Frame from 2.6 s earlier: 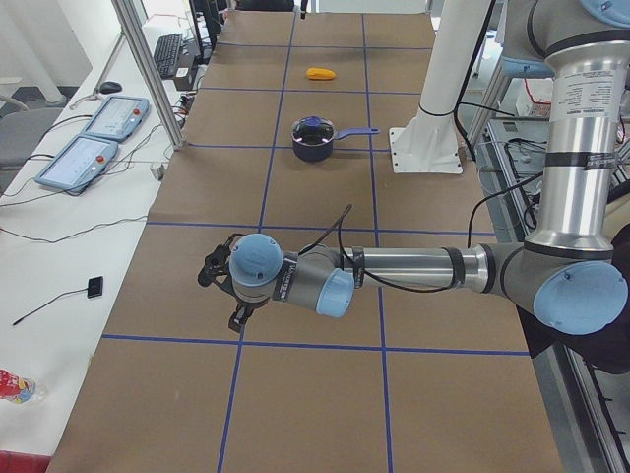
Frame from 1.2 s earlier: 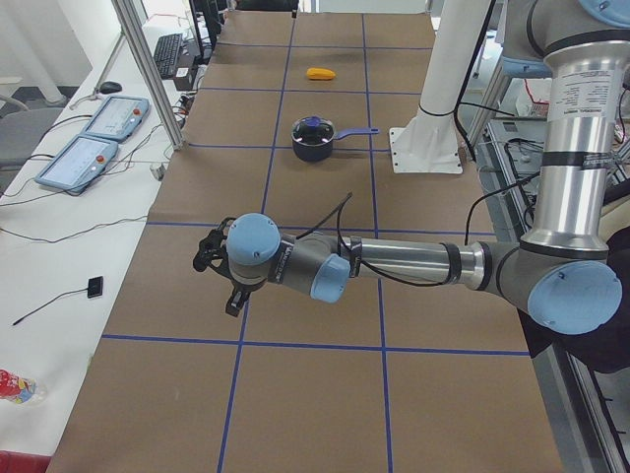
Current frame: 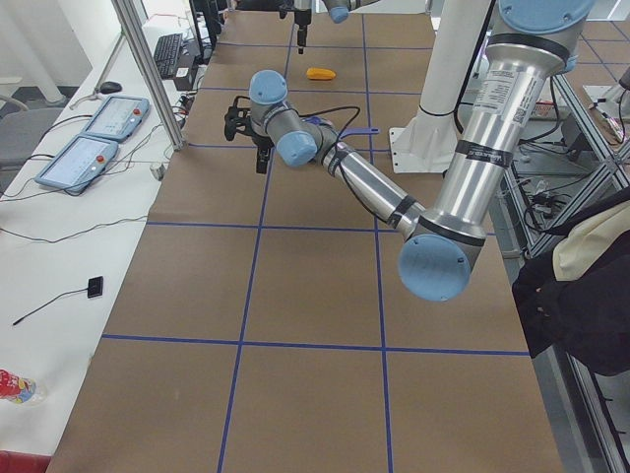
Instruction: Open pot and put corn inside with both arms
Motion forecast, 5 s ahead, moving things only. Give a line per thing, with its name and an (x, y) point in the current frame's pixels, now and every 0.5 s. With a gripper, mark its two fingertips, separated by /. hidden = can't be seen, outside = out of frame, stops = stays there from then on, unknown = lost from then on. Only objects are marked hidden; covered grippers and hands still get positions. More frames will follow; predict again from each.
yellow corn cob: (321, 74) hidden hidden hidden hidden hidden hidden hidden hidden (312, 64) (311, 63)
left gripper: (260, 173)/(263, 169) (283, 143)/(285, 138) (294, 129)/(296, 124) (297, 125)/(299, 120) (301, 121)/(303, 116) (303, 123)/(304, 118) (304, 126)/(306, 120) stops
right gripper: (300, 54)/(301, 50) (309, 61)/(310, 57) (313, 66)/(314, 62) (316, 70)/(317, 66) (318, 75)/(319, 71) (316, 73)/(317, 69) (315, 72)/(316, 68) (313, 70)/(314, 66) (311, 68)/(312, 64) stops

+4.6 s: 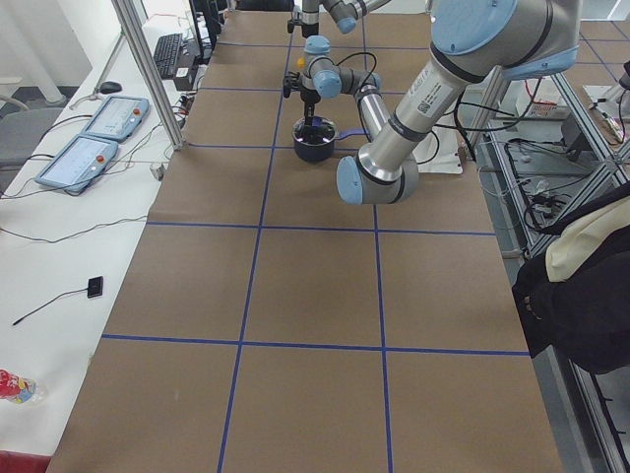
glass lid with blue knob: (314, 129) (314, 129) (314, 129) (314, 129) (315, 128) (316, 127) (316, 138) (315, 151) (305, 185) (296, 228) (293, 254)
yellow corn cob: (312, 64) (310, 63) (310, 63) (310, 63) (310, 64) (309, 64) (304, 67) (298, 70) (297, 81) (303, 95) (307, 105)
left gripper: (308, 126)/(309, 121) (308, 127)/(309, 121) (310, 128)/(311, 122) (311, 128)/(312, 123) (313, 126)/(314, 122) (316, 124)/(317, 120) (314, 135)/(315, 130) (311, 147)/(313, 142) (300, 185)/(302, 179) (288, 228)/(290, 221) (283, 254)/(285, 247)
right gripper: (309, 66)/(310, 62) (307, 65)/(308, 61) (307, 65)/(308, 61) (307, 65)/(308, 61) (307, 66)/(308, 62) (306, 66)/(307, 62) (301, 69)/(302, 65) (296, 73)/(297, 68) (294, 84)/(295, 79) (298, 98)/(299, 92) (303, 108)/(304, 102)

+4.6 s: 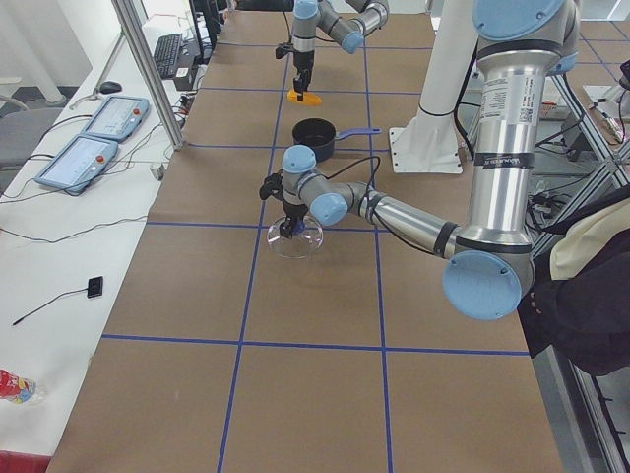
glass lid with blue knob: (294, 236) (293, 258) (291, 278) stops
yellow corn cob: (304, 98) (308, 107) (312, 116) (312, 118) (313, 120) (314, 122) (315, 124) (314, 133) (313, 142) stops
left gripper: (285, 236)/(287, 230) (283, 259)/(285, 251) (281, 279)/(282, 271) (280, 280)/(282, 272) (280, 281)/(282, 273) (279, 282)/(281, 273) (276, 281)/(279, 272) (267, 279)/(271, 271) (253, 280)/(257, 272) (220, 291)/(223, 283) (207, 314)/(210, 306)
right gripper: (299, 101)/(300, 95) (303, 110)/(304, 104) (307, 119)/(308, 114) (308, 121)/(309, 115) (308, 123)/(309, 117) (308, 125)/(309, 119) (309, 127)/(310, 121) (297, 119)/(298, 113) (281, 103)/(282, 98) (267, 62)/(268, 58) outside

